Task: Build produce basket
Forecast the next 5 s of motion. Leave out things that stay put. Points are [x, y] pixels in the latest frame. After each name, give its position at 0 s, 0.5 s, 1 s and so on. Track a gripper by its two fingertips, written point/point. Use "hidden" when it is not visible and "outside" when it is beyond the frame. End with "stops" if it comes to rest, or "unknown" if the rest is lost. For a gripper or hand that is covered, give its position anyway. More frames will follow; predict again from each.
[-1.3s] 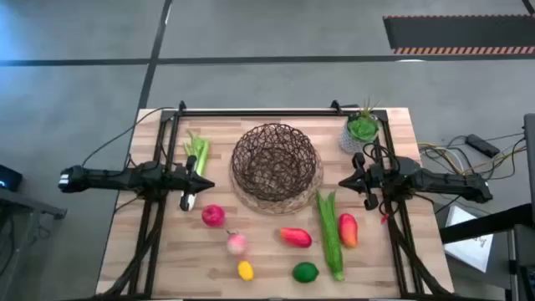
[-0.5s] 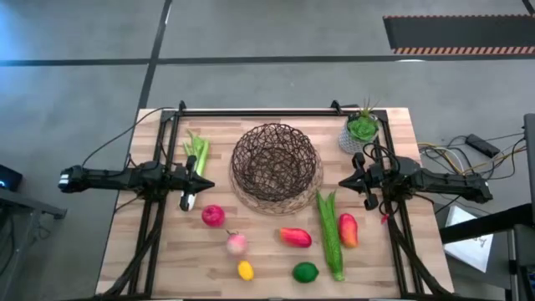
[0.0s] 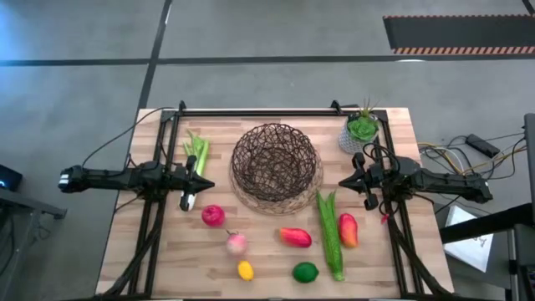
celery stalk: [193, 170] [193, 170] [193, 170] [193, 170] [193, 170] [193, 170] [193, 170] [194, 170] [195, 172] [218, 161] [246, 146]
robot's left gripper: [215, 186]/[215, 186] [215, 186]/[215, 186] [209, 173]/[209, 173] [217, 166]/[217, 166] [226, 173]/[226, 173] [201, 167]/[201, 167] [196, 160]/[198, 161] [185, 161]/[201, 166] [191, 169]/[201, 173] [197, 160]/[199, 161] [231, 128]/[232, 129]

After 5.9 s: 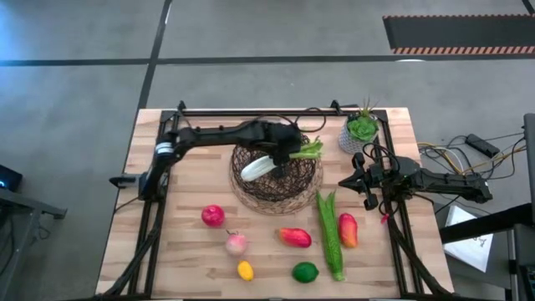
pale pink radish: [237, 243] [237, 243] [237, 243] [237, 243] [237, 243] [237, 243] [237, 243] [237, 243] [237, 243] [238, 242] [257, 224]
robot's left gripper: [285, 153]/[285, 156] [289, 152]/[290, 156] [286, 141]/[291, 156] [284, 183]/[288, 200] [234, 210]/[242, 224] [211, 217]/[218, 232] [225, 230]/[229, 247] [227, 230]/[237, 245] [229, 234]/[243, 247] [229, 237]/[243, 248] [260, 224]/[267, 242]

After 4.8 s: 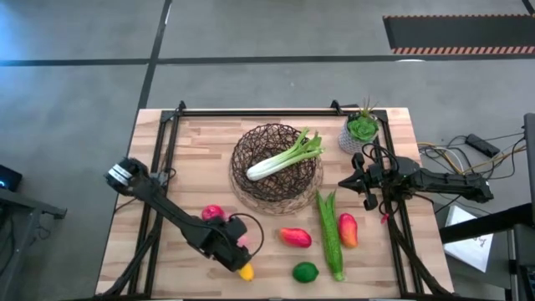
pale pink radish: [238, 242] [286, 197] [298, 169] stops
round red pomegranate: [213, 216] [213, 216] [213, 216] [213, 216] [213, 216] [213, 216] [213, 216] [204, 216] [199, 214] [194, 211] [189, 208]
robot's left gripper: [237, 236]/[247, 250] [289, 182]/[295, 201] [299, 160]/[303, 176] [296, 158]/[303, 176] [296, 162]/[301, 183] [240, 197]/[249, 219] [212, 198]/[225, 216] [195, 192]/[210, 206] [182, 198]/[199, 211] [174, 218]/[188, 236] [176, 225]/[187, 237]

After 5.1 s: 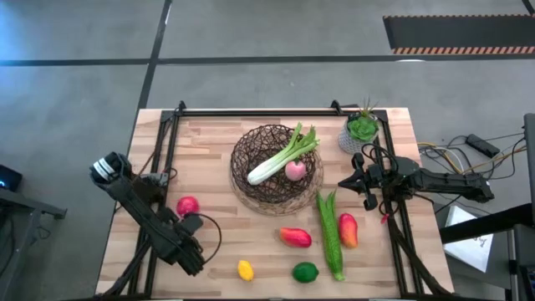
round red pomegranate: [188, 207] [202, 195] [207, 179] [197, 159] [202, 151] [203, 160] [201, 172] [205, 174] [209, 177] stops
robot's left gripper: [177, 225]/[187, 237] [190, 201]/[201, 210] [195, 183]/[206, 189] [193, 174]/[204, 178] [187, 152]/[200, 155] [206, 146]/[219, 154] [198, 157]/[212, 165] [207, 170]/[221, 179] [208, 172]/[222, 182] [206, 168]/[220, 178] [202, 171]/[214, 180]

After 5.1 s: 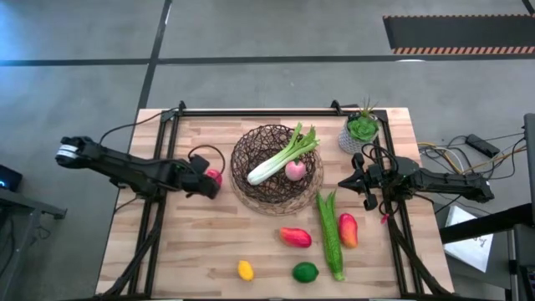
round red pomegranate: [211, 179] [211, 179] [211, 178] [211, 178] [223, 166] [255, 167] [278, 177] [278, 181] stops
robot's left gripper: [205, 173]/[216, 180] [206, 173]/[214, 178] [207, 171]/[212, 174] [208, 173]/[211, 175] [221, 167]/[221, 167] [265, 159]/[265, 159] [279, 174]/[279, 174] [278, 175]/[279, 177] [271, 171]/[275, 180] [256, 235]/[255, 245] [274, 243]/[273, 256]

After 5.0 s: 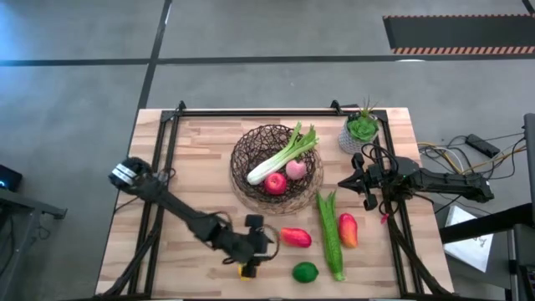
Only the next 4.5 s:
red mango: [295, 237] [295, 237] [294, 237] [285, 208] [274, 172] [266, 151] [262, 154] [265, 155] stops
robot's left gripper: [274, 243]/[273, 256] [302, 232]/[296, 251] [302, 227]/[296, 245] [303, 229]/[299, 244] [288, 180]/[291, 197] [256, 141]/[266, 152] [256, 144]/[266, 156] [262, 147]/[271, 159] [265, 151]/[274, 163] [269, 141]/[280, 156]

